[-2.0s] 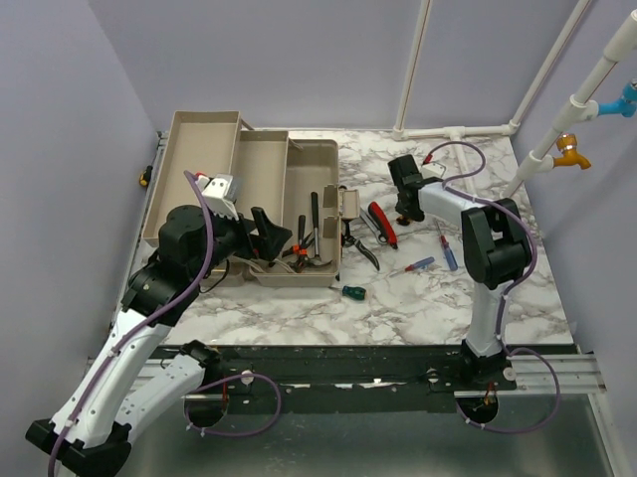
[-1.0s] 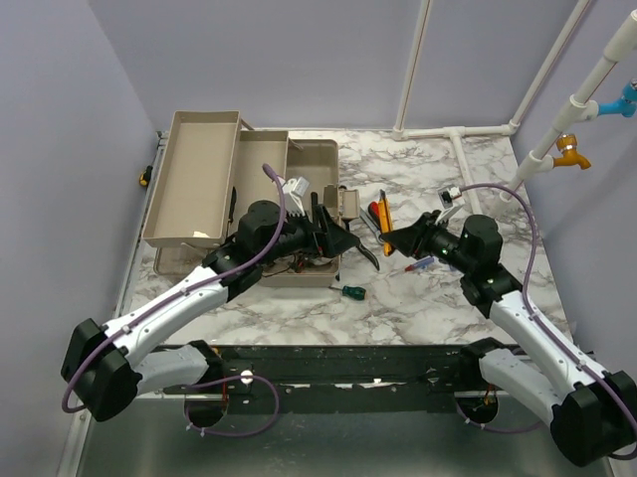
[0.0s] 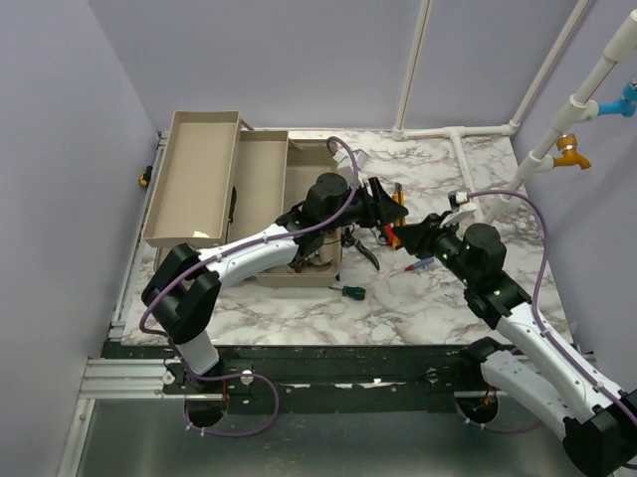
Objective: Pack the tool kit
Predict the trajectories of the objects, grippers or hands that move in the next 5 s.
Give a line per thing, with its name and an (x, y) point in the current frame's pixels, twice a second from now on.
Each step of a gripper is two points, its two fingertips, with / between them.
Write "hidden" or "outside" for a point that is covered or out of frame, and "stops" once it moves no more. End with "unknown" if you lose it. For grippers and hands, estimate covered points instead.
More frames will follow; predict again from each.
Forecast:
yellow utility knife: (398, 216) (390, 218) (353, 236) (287, 214) (252, 209) (252, 210) (252, 211) (252, 211) hidden hidden hidden
red utility knife: (382, 224) (382, 224) (382, 224) (382, 224) (383, 224) (383, 224) (391, 220) (371, 221) (362, 226) (362, 226) (315, 217)
robot's left gripper: (394, 210)/(406, 209) (395, 210)/(398, 211) (362, 229)/(363, 231) (287, 196)/(291, 198) (253, 199)/(257, 199) (242, 195)/(278, 197) (258, 217)/(289, 217) (307, 216)/(331, 215) (351, 202)/(371, 199) (362, 202)/(369, 201) (308, 187)/(318, 187)
robot's right gripper: (396, 227)/(403, 226) (394, 233)/(414, 228) (390, 256)/(409, 246) (378, 230)/(404, 230) (372, 224)/(397, 225) (381, 226)/(391, 227) (390, 222)/(397, 223) (372, 227)/(378, 225) (363, 231)/(366, 228) (360, 231)/(367, 224) (369, 224)/(381, 213)

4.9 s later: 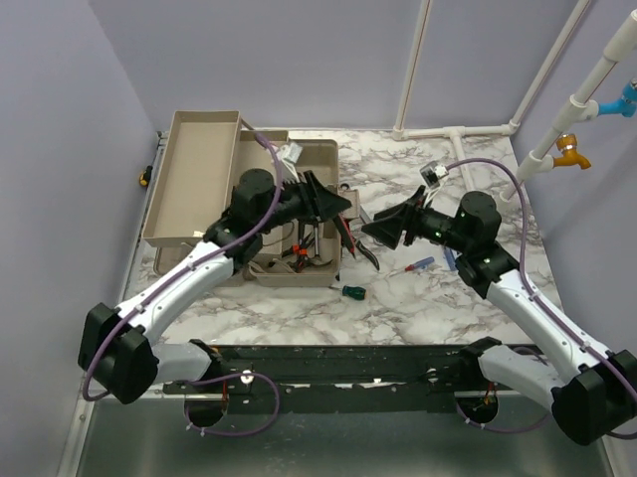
red utility knife: (341, 227) (242, 189) (262, 212) (266, 211) stops
small blue and red screwdriver: (414, 266) (414, 266) (414, 266) (414, 266) (414, 266) (416, 267) (401, 246) (383, 236) (378, 234) (307, 193) hidden
robot's left gripper: (341, 201)/(349, 201) (239, 162)/(255, 162) (262, 188)/(275, 191) (252, 176)/(289, 180) (244, 202)/(279, 204) (251, 215)/(283, 217) (299, 225)/(324, 235) (354, 230)/(372, 239) (385, 229)/(387, 231) (337, 209)/(341, 210) (209, 170)/(215, 170)
robot's right gripper: (363, 227)/(374, 216) (374, 216)/(389, 208) (400, 221)/(426, 233) (422, 243)/(447, 262) (424, 256)/(437, 270) (429, 260)/(430, 261) (408, 227)/(409, 227) (374, 219)/(374, 219) (376, 220)/(376, 220) (391, 212)/(403, 209) (416, 214)/(442, 225)

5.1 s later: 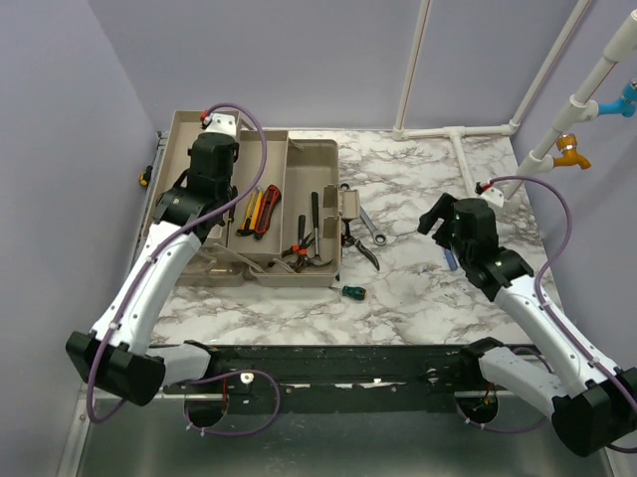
large blue and red screwdriver: (446, 247) (446, 247) (445, 247) (438, 245) (423, 231) (408, 217) (398, 211) (387, 213) (246, 173) hidden hidden
robot's left gripper: (203, 174)/(208, 175) (190, 172)/(232, 175) (246, 202)/(284, 207) (252, 218)/(287, 227) (319, 234)/(343, 241) (367, 239)/(384, 245) (398, 233)/(406, 236) (393, 238)/(395, 238) (239, 188)/(244, 188) (189, 206)/(198, 206) (170, 201)/(214, 199)
robot's right gripper: (424, 217)/(451, 230) (435, 238)/(463, 253) (432, 243)/(460, 253) (437, 249)/(438, 249) (410, 226)/(412, 226) (397, 217)/(397, 217) (397, 218)/(397, 218) (400, 215)/(403, 218) (407, 213)/(418, 221) (408, 223)/(429, 234) (357, 263)/(381, 260)

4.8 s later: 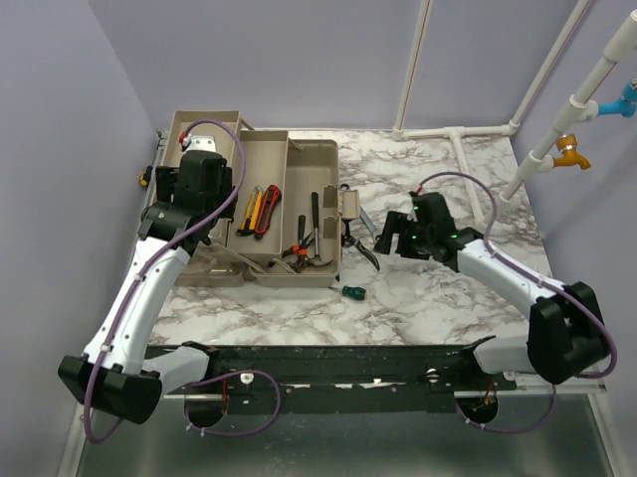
yellow utility knife: (252, 211) (252, 211) (252, 211) (252, 211) (252, 211) (252, 211) (252, 211) (252, 211) (252, 211) (276, 215) (283, 215)
red utility knife: (267, 211) (267, 211) (267, 211) (267, 211) (267, 211) (267, 211) (267, 211) (267, 211) (267, 211) (292, 215) (299, 214)
small blue and red screwdriver: hidden hidden hidden (164, 198) (164, 198) (164, 198) (164, 198) (164, 198) (164, 198) (194, 209) (215, 208)
large blue and red screwdriver: hidden hidden hidden (173, 197) (173, 197) (173, 197) (173, 197) (173, 197) (173, 197) (202, 208) (222, 209)
green stubby screwdriver: (350, 292) (350, 292) (348, 293) (348, 289) (340, 273) (308, 258) (289, 250) (289, 250) (289, 250) (318, 251) (325, 251)
beige toolbox with translucent lid: (248, 201) (248, 201) (248, 201) (248, 201) (248, 201) (248, 201) (248, 201) (248, 201) (249, 201) (274, 207) (280, 207)
black pliers: (359, 248) (359, 248) (359, 248) (359, 248) (359, 248) (359, 248) (359, 248) (359, 248) (360, 248) (382, 246) (388, 245)
robot's left gripper: (172, 201)/(213, 201) (172, 210)/(218, 210) (195, 217)/(237, 223) (239, 235)/(271, 240) (264, 233)/(289, 238) (239, 229)/(269, 233) (209, 232)/(245, 234) (195, 238)/(233, 239) (172, 243)/(214, 240) (154, 248)/(199, 240) (138, 235)/(174, 214)
robot's right gripper: (377, 248)/(401, 251) (349, 284)/(372, 276) (345, 300)/(362, 292) (360, 295)/(363, 293) (348, 284)/(354, 281) (310, 249)/(332, 246) (354, 233)/(383, 234) (365, 245)/(390, 246) (331, 243)/(349, 243) (373, 237)/(373, 238) (375, 239)/(376, 239)

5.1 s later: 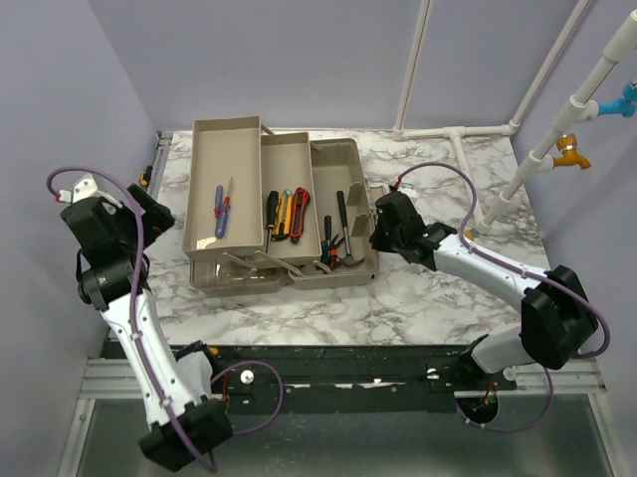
red utility knife: (299, 214) (299, 214) (299, 214) (300, 213) (307, 210) (317, 209) (329, 208) hidden hidden hidden hidden
small blue and red screwdriver: (218, 207) (215, 207) (215, 207) (216, 206) (226, 202) (236, 200) hidden (278, 203) hidden (312, 211) (312, 211)
large blue and red screwdriver: (225, 209) (222, 208) (222, 208) (224, 207) (236, 203) (254, 199) hidden (286, 201) hidden (323, 211) (323, 211)
beige toolbox with translucent lid: (280, 207) (280, 207) (279, 207) (279, 206) (279, 203) (284, 200) (295, 196) (311, 196) (325, 203) stops
robot's left gripper: (135, 231)/(167, 207) (169, 245)/(183, 220) (196, 247)/(202, 234) (196, 239)/(197, 239) (186, 223)/(186, 223) (206, 195)/(207, 195) (266, 171)/(267, 171) (334, 174)/(355, 187) (367, 166)/(407, 179) (274, 200)/(310, 198) (268, 195)/(300, 191)
robot's right gripper: (375, 239)/(375, 239) (372, 239)/(373, 239) (369, 239)/(370, 239) (369, 238)/(369, 238) (367, 238)/(368, 238) (366, 239)/(366, 239) (360, 238)/(381, 242) (432, 219)/(453, 232) (442, 223)/(466, 236) (392, 209)/(417, 215) (399, 205)/(418, 215)

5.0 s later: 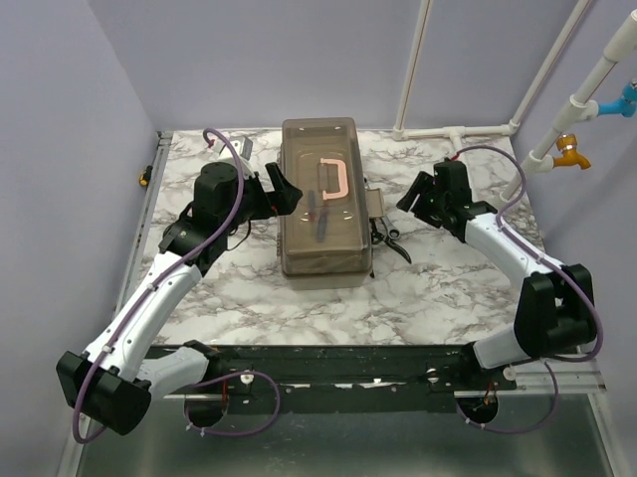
robot's left gripper: (268, 195)/(300, 191) (285, 197)/(313, 193) (287, 179)/(315, 172) (287, 176)/(315, 169) (287, 176)/(316, 170) (287, 176)/(316, 171) (286, 177)/(315, 173) (285, 181)/(313, 177) stops
robot's right gripper: (400, 204)/(418, 214) (387, 213)/(401, 222) (376, 211)/(380, 215) (362, 209)/(364, 210) (364, 212)/(366, 214) (367, 216)/(368, 218) (362, 205)/(363, 209) (362, 203)/(361, 206) (363, 193)/(366, 196) (376, 190)/(384, 191) (373, 212)/(380, 213)

